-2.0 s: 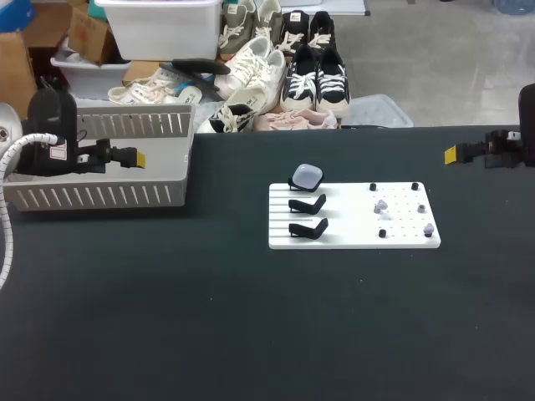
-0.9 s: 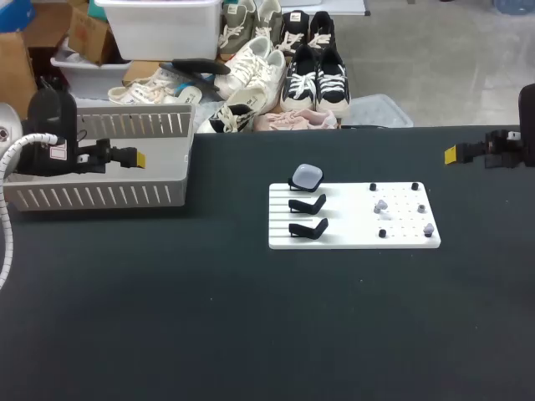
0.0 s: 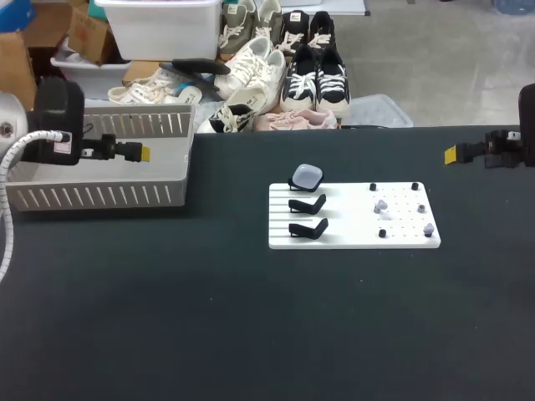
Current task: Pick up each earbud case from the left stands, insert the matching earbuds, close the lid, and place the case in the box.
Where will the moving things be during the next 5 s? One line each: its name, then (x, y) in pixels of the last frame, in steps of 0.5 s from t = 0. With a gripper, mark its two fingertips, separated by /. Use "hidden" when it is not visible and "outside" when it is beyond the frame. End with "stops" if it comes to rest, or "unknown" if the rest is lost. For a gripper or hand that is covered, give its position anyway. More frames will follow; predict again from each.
robot's left gripper: (110, 152)/(148, 155) (150, 113)/(181, 135) (196, 119)/(211, 151) (242, 137)/(247, 170) (269, 149)/(272, 180) (283, 157)/(286, 182) (292, 160)/(295, 185) (298, 164)/(300, 187) (301, 168)/(303, 187) (303, 170)/(304, 185) (303, 173)/(304, 182)

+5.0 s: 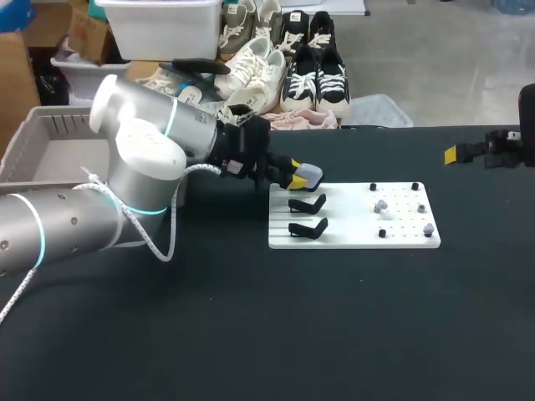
lavender earbud case: (308, 175) (299, 157) (284, 142) (277, 154) (275, 157) (281, 157) (300, 156) (313, 155) (316, 161) (318, 165) (318, 165)
robot's left gripper: (303, 173)/(304, 182) (297, 156)/(297, 164) (282, 139)/(281, 150) (274, 154)/(273, 165) (270, 155)/(271, 166) (270, 155)/(272, 166) (303, 154)/(303, 166) (311, 153)/(310, 164) (313, 161)/(313, 171) stops
robot's right gripper: (449, 157)/(486, 160) (449, 157)/(486, 160) (449, 157)/(486, 160) (449, 157)/(486, 160) (442, 140)/(478, 135) (431, 130)/(466, 125) (424, 135)/(457, 122) (410, 150)/(440, 124) (372, 164)/(404, 137) (347, 172)/(378, 143) (331, 172)/(363, 143)

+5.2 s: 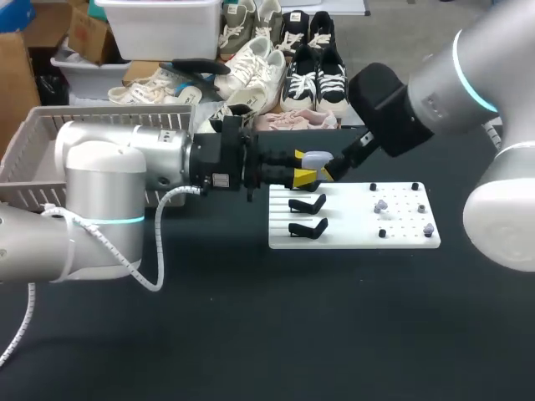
robot's right gripper: (328, 172)/(360, 143) (324, 170)/(357, 142) (324, 168)/(358, 141) (323, 159)/(358, 131) (323, 149)/(358, 119) (327, 164)/(362, 136) (325, 167)/(361, 139) (324, 165)/(360, 136) (325, 145)/(361, 115) (365, 159)/(401, 123) (399, 187)/(441, 154)

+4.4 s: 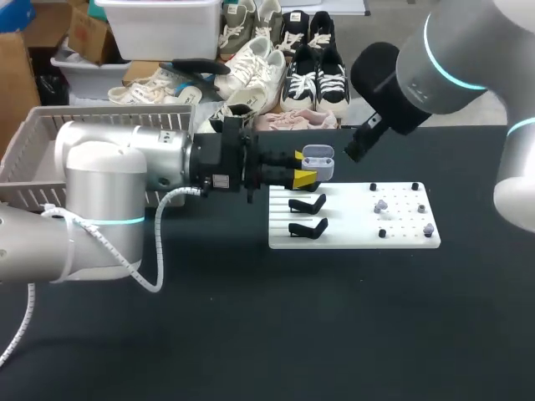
robot's right gripper: (355, 152)/(390, 117) (393, 182)/(434, 148) (413, 208)/(460, 183) (414, 229)/(460, 207) (419, 233)/(454, 217) (424, 230)/(445, 220) (425, 231)/(445, 223) (422, 232)/(443, 223) (422, 234)/(440, 226) (425, 233)/(442, 226) (430, 232)/(438, 229)

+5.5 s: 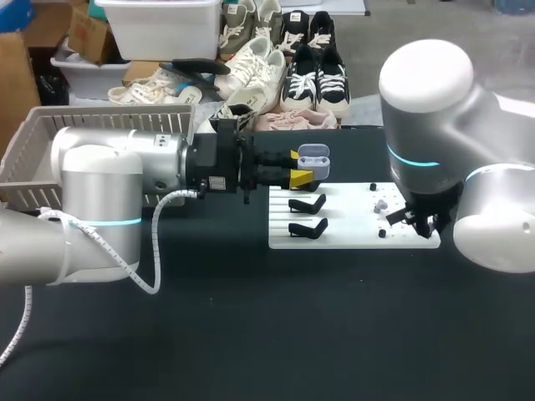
lavender earbud case: (313, 162) (313, 162) (313, 162) (313, 162) (314, 162) (314, 163) (321, 170) (330, 179) (330, 184) stops
lavender earbud: (431, 229) (423, 217) (407, 207) (394, 200) (390, 190) (377, 178) (374, 175) (374, 175) (373, 175) (364, 172) (350, 170)
robot's left gripper: (310, 163)/(310, 174) (310, 163)/(310, 174) (310, 163)/(310, 174) (310, 163)/(310, 174) (310, 163)/(310, 174) (310, 163)/(310, 174) (322, 176)/(322, 187) (327, 180)/(328, 192) (326, 186)/(327, 198) stops
robot's right gripper: (430, 231)/(438, 227) (423, 221)/(431, 217) (407, 212)/(415, 207) (394, 205)/(402, 200) (388, 195)/(396, 191) (371, 181)/(381, 180) (372, 177)/(382, 176) (372, 177)/(382, 176) (372, 177)/(382, 176) (368, 179)/(378, 179) (341, 172)/(351, 172)

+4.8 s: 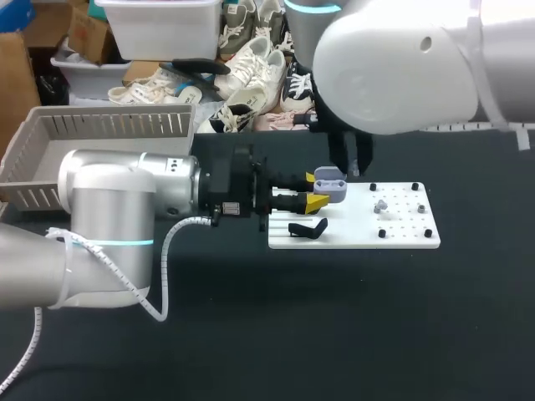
lavender earbud: (355, 169) (343, 172) (335, 174) (335, 174) (332, 174) (331, 175) (332, 178) (334, 180) stops
robot's right gripper: (353, 170)/(362, 170) (336, 176)/(346, 175) (334, 175)/(343, 175) (335, 174)/(344, 174) (332, 170)/(340, 173) (332, 176)/(341, 178) (333, 177)/(342, 179) (335, 179)/(343, 180) (335, 182)/(343, 184) (327, 180)/(346, 184) (351, 168)/(380, 174)

